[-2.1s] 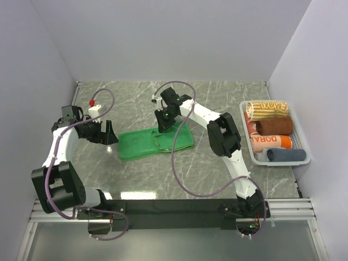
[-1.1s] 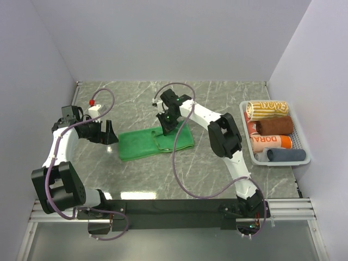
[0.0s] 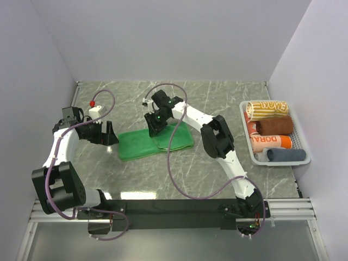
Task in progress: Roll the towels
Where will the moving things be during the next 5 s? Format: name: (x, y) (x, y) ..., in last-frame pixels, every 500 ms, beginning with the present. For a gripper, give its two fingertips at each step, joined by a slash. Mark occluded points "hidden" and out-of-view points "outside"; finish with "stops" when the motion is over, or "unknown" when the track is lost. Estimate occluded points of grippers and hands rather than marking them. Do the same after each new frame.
green towel: (156, 141) (156, 141) (156, 141) (156, 141) (160, 140) (161, 139) (158, 139) (156, 140) (158, 139) (158, 131) (157, 131)
robot's left gripper: (105, 138)/(118, 141) (105, 137)/(119, 140) (106, 138)/(119, 141) (105, 138)/(119, 141) (105, 138)/(119, 141) (105, 139)/(119, 142) (105, 140)/(118, 143) (119, 143)/(126, 145) (137, 146)/(140, 146) (137, 118)/(145, 121) (128, 124)/(137, 126)
robot's right gripper: (150, 136)/(153, 134) (178, 122)/(181, 121) (190, 132)/(193, 132) (187, 134)/(190, 135) (198, 131)/(198, 131) (183, 130)/(183, 130) (166, 137)/(166, 137) (164, 134)/(168, 135) (186, 115)/(190, 115) (184, 113)/(186, 113) (178, 129)/(178, 129)

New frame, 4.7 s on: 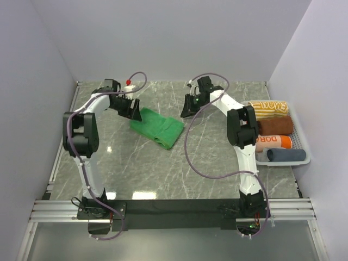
green towel: (158, 128) (156, 133) (156, 136) (156, 136) (156, 136) (157, 136) stops
robot's left gripper: (133, 117)/(142, 120) (128, 132)/(136, 133) (142, 126)/(147, 126) (129, 116)/(133, 117) (148, 146)/(150, 145) (144, 148)/(148, 147) (120, 114)/(134, 129) (148, 151)/(149, 167) (152, 151)/(152, 163) (154, 151)/(154, 153) (154, 151)/(155, 153)
robot's right gripper: (181, 117)/(182, 117) (176, 138)/(176, 138) (178, 149)/(178, 149) (171, 124)/(173, 124) (163, 143)/(164, 143) (169, 144)/(169, 144) (168, 132)/(171, 131) (161, 146)/(163, 146) (161, 146)/(162, 146) (161, 145)/(164, 145) (189, 129)/(197, 126)

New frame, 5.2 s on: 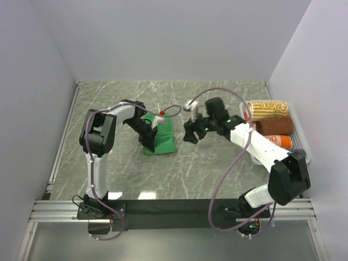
green towel: (158, 134) (157, 135) (152, 138) (148, 142) (147, 144) (148, 144) (149, 144) (151, 143) stops
robot's left gripper: (155, 151)/(155, 152) (155, 153)/(155, 154) (151, 156)/(151, 156) (140, 157)/(141, 157) (121, 143)/(124, 145) (132, 152)/(134, 166) (142, 152)/(142, 164) (144, 156)/(144, 159) (146, 156)/(146, 159) (146, 154)/(147, 155) (147, 154)/(147, 155)
robot's right gripper: (183, 139)/(189, 131) (164, 157)/(164, 144) (160, 156)/(160, 152) (152, 161)/(152, 161) (151, 161)/(151, 161) (151, 160)/(151, 160) (151, 159)/(151, 159) (154, 158)/(154, 158) (177, 139)/(180, 140) (180, 141)/(183, 138) (154, 161)/(154, 150)

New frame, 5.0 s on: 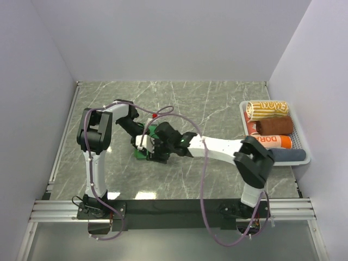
green towel: (151, 141) (150, 141) (151, 141) (151, 141) (152, 141) (152, 142) (153, 142) (153, 141) (153, 141) (153, 142) (150, 151)
robot's left gripper: (147, 154)/(147, 155) (146, 154)/(146, 154) (133, 141)/(134, 144) (134, 141)/(137, 153) (146, 144)/(147, 158) (148, 152)/(148, 153) (149, 152)/(149, 153) (150, 149)/(150, 149) (150, 149)/(150, 149) (149, 147)/(150, 148) (128, 134)/(131, 137)
robot's right gripper: (154, 160)/(155, 150) (153, 152)/(153, 152) (153, 152)/(153, 152) (153, 151)/(153, 151) (153, 150)/(153, 150) (155, 151)/(155, 151) (181, 131)/(185, 131) (179, 137)/(183, 131) (158, 156)/(158, 143) (157, 148)/(157, 148) (155, 157)/(155, 157)

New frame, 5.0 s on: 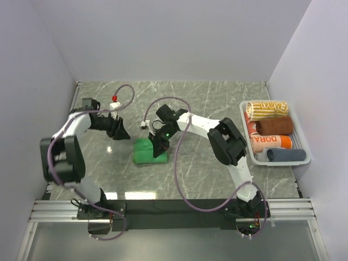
green towel: (150, 151) (149, 156) (149, 158) (152, 159) (157, 162) (157, 160) (157, 157) (156, 157) (156, 156) stops
robot's left gripper: (127, 134)/(131, 138) (138, 152)/(140, 166) (143, 156)/(143, 170) (145, 163)/(145, 164) (152, 166)/(151, 168) (152, 159)/(152, 160) (152, 158)/(152, 158) (152, 158)/(152, 158) (150, 156)/(151, 156) (133, 147)/(138, 145) (137, 151)/(143, 147)
robot's right gripper: (155, 157)/(155, 157) (153, 161)/(153, 161) (153, 163)/(153, 163) (155, 163)/(155, 163) (175, 134)/(180, 134) (195, 129)/(200, 127) (171, 154)/(174, 142) (157, 164)/(157, 153) (155, 159)/(156, 153) (155, 156)/(156, 152) (154, 154)/(156, 150)

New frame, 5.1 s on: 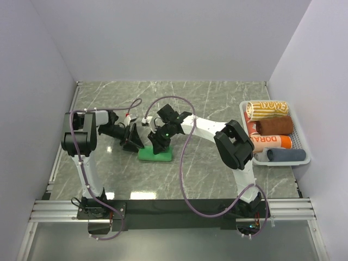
green towel: (155, 153) (156, 153) (156, 154) (156, 153) (186, 136) (233, 125) (269, 137) (277, 143) stops
robot's left gripper: (139, 151)/(144, 147) (144, 150)/(144, 150) (144, 150)/(145, 150) (143, 150)/(145, 148) (129, 129)/(136, 128) (133, 123)/(139, 126) (137, 123)/(143, 126) stops
robot's right gripper: (154, 154)/(156, 150) (156, 153)/(160, 145) (157, 160)/(159, 146) (159, 154)/(159, 151) (179, 141)/(180, 137) (242, 123)/(244, 118) (277, 141)/(277, 135) (286, 145)/(288, 140) (285, 144)/(286, 139) (283, 147)/(288, 132) (283, 146)/(287, 129)

